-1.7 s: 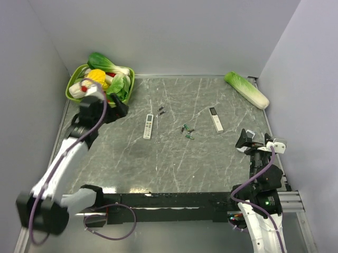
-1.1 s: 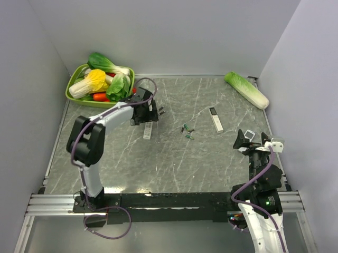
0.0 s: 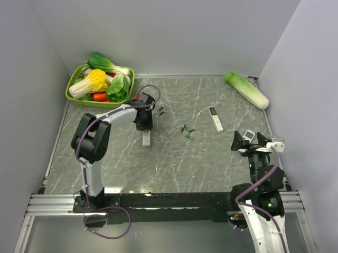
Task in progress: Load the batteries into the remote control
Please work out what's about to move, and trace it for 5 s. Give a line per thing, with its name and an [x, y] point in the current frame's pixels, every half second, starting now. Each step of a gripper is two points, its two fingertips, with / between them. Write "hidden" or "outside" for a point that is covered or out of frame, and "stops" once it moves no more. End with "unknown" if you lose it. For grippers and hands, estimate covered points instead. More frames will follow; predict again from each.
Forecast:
white remote control: [146, 134] [146, 131] [149, 135] [152, 142] [149, 145] [147, 145] [148, 146] [150, 143] [153, 131] [153, 125] [151, 129]
robot's left gripper: [144, 130]/[150, 129] [145, 118]/[151, 118] [146, 126]/[150, 129] [155, 137]/[156, 138] [149, 136]/[149, 139] [148, 137]/[148, 143] [151, 141]/[150, 147] [146, 131]/[146, 151] [137, 117]/[146, 123] [145, 121]/[156, 122] [151, 120]/[153, 120]
robot's right gripper: [236, 130]/[256, 131] [220, 132]/[237, 127] [190, 145]/[200, 131] [169, 163]/[174, 142] [158, 162]/[164, 141] [151, 164]/[156, 144] [144, 162]/[148, 148] [148, 157]/[150, 150] [154, 136]/[159, 130] stops

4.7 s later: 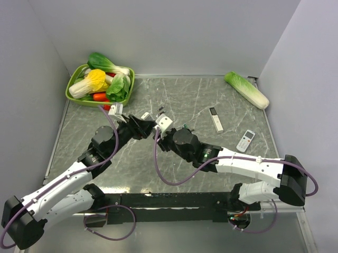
white remote control: [153, 125] [150, 132] [146, 139] [145, 140] [145, 138] [144, 138] [142, 136] [139, 135] [142, 137] [144, 140] [142, 142]
white battery cover: hidden hidden [155, 147] [155, 147] [155, 145] [155, 145] [154, 144] [154, 144] [156, 146] [169, 157] [189, 170]
robot's left gripper: [148, 120]/[156, 121] [150, 122]/[152, 122] [142, 131]/[144, 131] [140, 132]/[141, 131] [140, 131]/[141, 130] [140, 130]/[141, 130] [136, 127]/[137, 127] [132, 125]/[133, 125] [136, 128]/[137, 127] [139, 135]/[140, 133] [137, 135]/[138, 133]
robot's right gripper: [154, 136]/[160, 130] [153, 140]/[160, 133] [163, 141]/[177, 135] [156, 144]/[168, 146] [151, 141]/[161, 142] [149, 140]/[158, 142] [149, 139]/[153, 140] [148, 138]/[151, 138] [151, 139]/[155, 141] [154, 142]/[161, 144] [155, 142]/[165, 144]

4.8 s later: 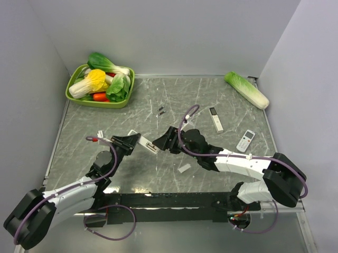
white remote control: [144, 142] [139, 143] [138, 147] [143, 147] [144, 148] [144, 148] [144, 148] [145, 147] [147, 145] [147, 143] [146, 142]
white battery cover: [184, 168] [195, 171] stops
robot's left gripper: [138, 135]/[139, 133] [133, 136]/[135, 134] [134, 140]/[136, 138] [142, 139]/[143, 138] [143, 140]/[145, 139] [144, 139]/[145, 139] [144, 139]/[145, 139] [145, 139]/[146, 139] [146, 135]/[147, 136] [146, 133]/[147, 133] [145, 131]/[146, 131]
robot's right gripper: [153, 142]/[162, 144] [168, 143]/[182, 144] [186, 134]/[198, 132] [187, 137]/[194, 134] [186, 138]/[192, 134] [185, 140]/[190, 137] [184, 140]/[188, 137] [185, 139]/[185, 139] [175, 134]/[176, 134] [157, 138]/[157, 138] [149, 145]/[149, 145]

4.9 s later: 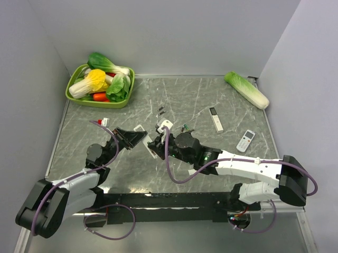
robot's right gripper: [149, 145]/[149, 144] [148, 145]/[148, 145] [147, 146]/[148, 146] [147, 147]/[147, 146] [147, 147]/[147, 146] [147, 147]/[147, 147] [146, 149]/[148, 147] [145, 149]/[148, 146] [143, 155]/[150, 147] [153, 148]/[160, 132] [159, 157]/[158, 143]

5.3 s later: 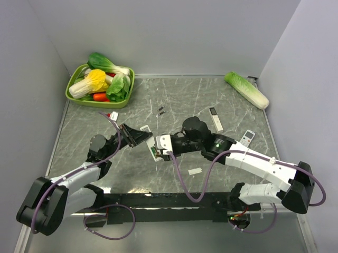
white remote control: [151, 143] [151, 144] [152, 144] [152, 144] [151, 144] [150, 142] [147, 142] [145, 141] [143, 141] stops
robot's left gripper: [152, 133]/[152, 133] [152, 134]/[153, 134] [152, 134]/[153, 134] [152, 134]/[153, 134] [152, 133]/[152, 133] [150, 132]/[150, 132] [147, 134]/[148, 134] [143, 130]/[143, 131] stops
robot's right gripper: [156, 155]/[154, 145] [153, 153]/[152, 145] [153, 154]/[152, 147] [152, 152]/[151, 149] [151, 150]/[151, 149] [149, 148]/[149, 148] [149, 150]/[149, 150] [152, 153]/[151, 145] [154, 152]/[158, 136] [151, 152]/[155, 144] [150, 151]/[152, 147]

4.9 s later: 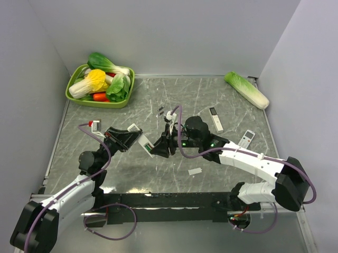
black battery: hidden hidden hidden hidden [191, 131] [191, 131] [191, 131] [191, 131] [191, 131] [195, 136] hidden
robot's left gripper: [141, 130]/[141, 130] [140, 129]/[140, 130] [138, 130]/[138, 130] [135, 130]/[136, 130] [134, 133]/[136, 132] [135, 132]/[136, 132] [135, 132]/[136, 132] [135, 132]/[136, 132] [136, 133]/[137, 132] [140, 132]/[141, 132] [146, 135]/[146, 134]
robot's right gripper: [150, 151]/[153, 146] [150, 151]/[151, 147] [149, 151]/[152, 145] [167, 132]/[179, 124] [186, 119]/[193, 117] [188, 126]/[191, 125] [186, 127]/[189, 126] [186, 126]/[188, 125] [187, 125]/[188, 125] [186, 118]/[186, 118] [168, 131]/[169, 130]

